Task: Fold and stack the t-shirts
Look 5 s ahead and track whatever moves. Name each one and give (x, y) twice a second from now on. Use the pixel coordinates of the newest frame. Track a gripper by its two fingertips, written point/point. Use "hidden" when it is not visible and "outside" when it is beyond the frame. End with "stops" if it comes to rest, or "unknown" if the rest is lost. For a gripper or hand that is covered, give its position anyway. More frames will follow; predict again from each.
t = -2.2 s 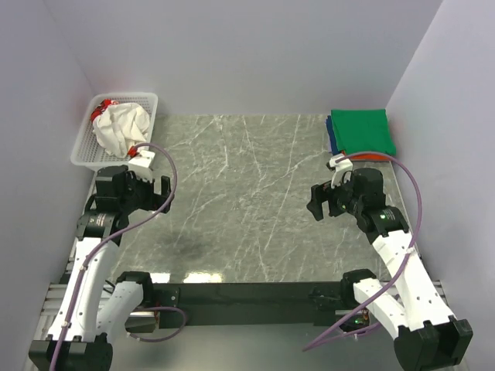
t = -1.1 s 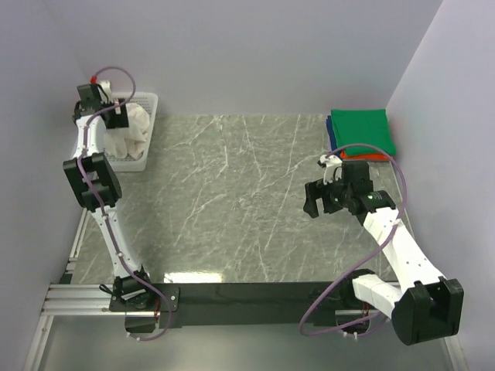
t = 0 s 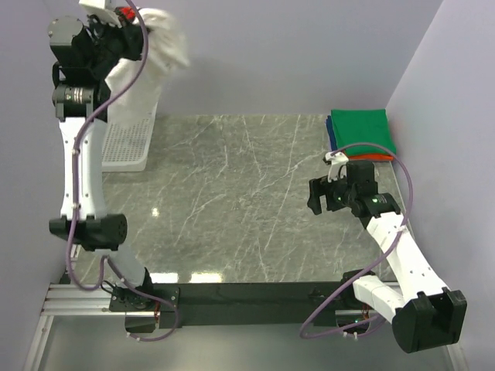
white t-shirt with red print: (145, 66) (229, 133) (228, 165) (227, 176) (226, 181) (225, 182) (235, 173) (251, 159) (270, 145) (275, 194) (260, 217)
robot's left gripper: (143, 26)/(144, 26) (188, 93)/(192, 93) (168, 169)/(181, 173) (204, 200)/(212, 216) (218, 197)/(224, 213) (229, 204)/(230, 208) (205, 172)/(205, 172) (179, 131)/(179, 131) (147, 113)/(147, 113) (85, 123)/(85, 123) (162, 146)/(162, 146)
robot's right gripper: (308, 203)/(330, 196) (318, 196)/(340, 191) (308, 204)/(325, 199) (287, 172)/(300, 171) (276, 167)/(289, 168) (276, 168)/(276, 168) (301, 146)/(301, 146) (322, 119)/(322, 119) (368, 102)/(368, 102) (444, 128)/(444, 128) (319, 104)/(321, 104)

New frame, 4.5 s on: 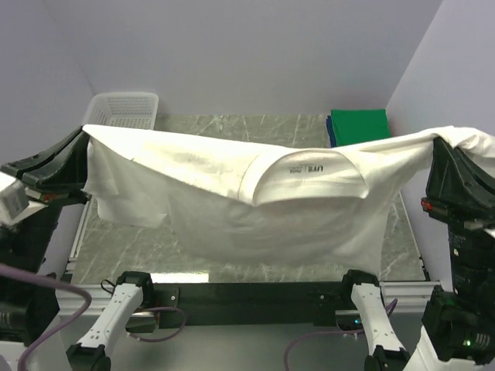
white t-shirt with red print: (275, 197) (259, 218) (254, 217) (254, 215) (255, 214) (264, 206) (264, 206) (264, 206) (262, 201) (259, 193) (259, 190)
robot's left gripper: (87, 122)/(87, 122) (164, 151)/(164, 151) (142, 170)/(153, 169) (171, 177)/(178, 180) (162, 194)/(167, 196) (158, 218)/(162, 220) (174, 191)/(182, 197) (209, 178)/(216, 185) (208, 169)/(208, 169) (166, 155)/(174, 158) (182, 191)/(187, 196)
robot's right gripper: (442, 125)/(442, 125) (308, 107)/(314, 106) (294, 153)/(312, 146) (309, 209)/(314, 207) (322, 209)/(326, 207) (327, 185)/(333, 181) (319, 188)/(327, 182) (320, 218)/(327, 214) (325, 216)/(331, 212) (330, 188)/(334, 183) (325, 193)/(332, 186)

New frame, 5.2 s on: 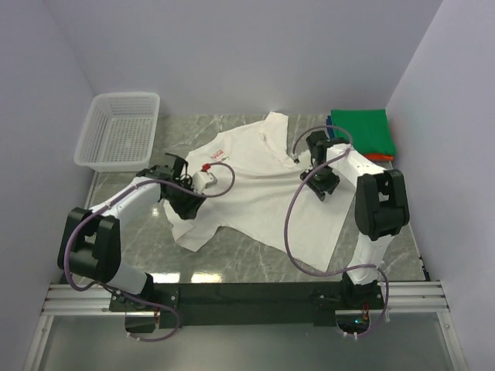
white t-shirt with red print: (260, 190) (261, 190) (259, 191) (258, 191) (259, 192) (254, 202) (252, 210) (250, 213) stops
robot's left gripper: (189, 209)/(195, 217) (182, 223)/(183, 225) (155, 236)/(162, 244) (186, 164)/(192, 170) (189, 177)/(191, 179) (171, 222)/(174, 226) (203, 149)/(208, 153) (200, 164)/(202, 165) (172, 194)/(179, 198) (182, 164)/(191, 171) (186, 169)/(193, 177)
robot's right gripper: (322, 200)/(329, 195) (324, 218)/(330, 213) (329, 216)/(335, 211) (330, 212)/(335, 207) (338, 206)/(344, 202) (332, 200)/(337, 196) (339, 216)/(343, 212) (341, 210)/(345, 207) (333, 199)/(337, 195) (326, 187)/(331, 184) (333, 184)/(337, 182)

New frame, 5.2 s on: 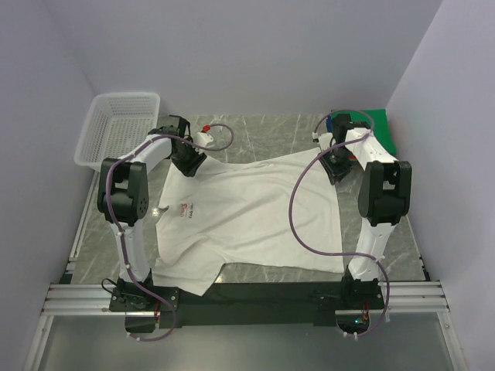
white t-shirt with red print: (247, 216) (247, 215) (246, 210) (245, 209) (247, 205) (246, 199) (245, 197) (245, 197) (246, 197) (249, 209) (253, 216)
robot's left gripper: (188, 168)/(194, 176) (194, 160)/(194, 160) (214, 122)/(220, 128) (183, 131)/(189, 135) (177, 169)/(183, 173) (166, 153)/(176, 156) (186, 187)/(192, 199) (203, 252)/(202, 268) (210, 267)/(210, 267) (227, 285)/(226, 288) (216, 225)/(218, 232)
robot's right gripper: (332, 184)/(337, 182) (332, 184)/(337, 182) (328, 172)/(331, 171) (322, 173)/(323, 173) (324, 164)/(324, 163) (317, 158)/(325, 153) (322, 182)/(330, 178) (324, 218)/(329, 214) (328, 221)/(333, 218) (334, 226)/(339, 223) (340, 230)/(344, 227)

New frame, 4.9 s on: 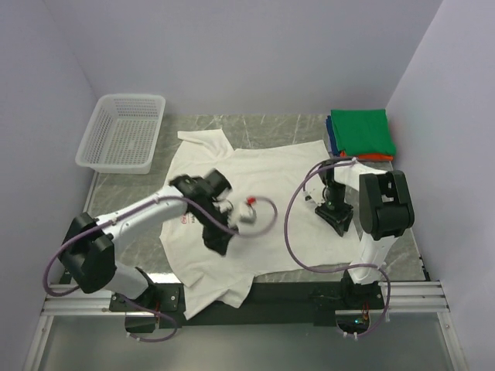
robot's left gripper: (226, 248)/(225, 256) (187, 203)/(192, 208) (176, 212)/(180, 216) (177, 160)/(186, 170) (182, 149)/(192, 157) (183, 150)/(193, 157) (183, 146)/(194, 153) (179, 129)/(193, 133) (186, 133)/(193, 135) (192, 132)/(192, 132) (184, 101)/(184, 101)
robot's right gripper: (341, 235)/(345, 232) (332, 216)/(337, 213) (334, 238)/(338, 234) (328, 160)/(337, 156) (323, 156)/(328, 155) (325, 158)/(333, 157) (326, 157)/(326, 157) (325, 158)/(325, 158) (324, 159)/(324, 159) (322, 159)/(322, 159) (324, 149)/(324, 149)

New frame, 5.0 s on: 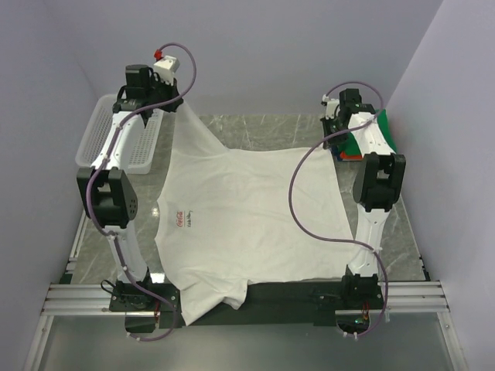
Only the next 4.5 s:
white t-shirt with red print: (247, 216) (248, 221) (250, 227) (251, 234) stops
robot's left gripper: (183, 101)/(183, 101) (180, 132)/(180, 132) (174, 155)/(174, 155) (174, 184)/(174, 184) (186, 198)/(186, 198) (182, 204)/(182, 204) (185, 218)/(185, 218) (190, 217)/(197, 226) (202, 205)/(210, 211) (202, 205)/(209, 210)
robot's right gripper: (324, 148)/(324, 148) (330, 150)/(330, 150) (333, 157)/(333, 157) (332, 167)/(332, 167) (331, 171)/(331, 171) (333, 177)/(333, 177) (335, 191)/(337, 190) (337, 180)/(342, 177) (324, 185)/(329, 182) (327, 194)/(328, 194)

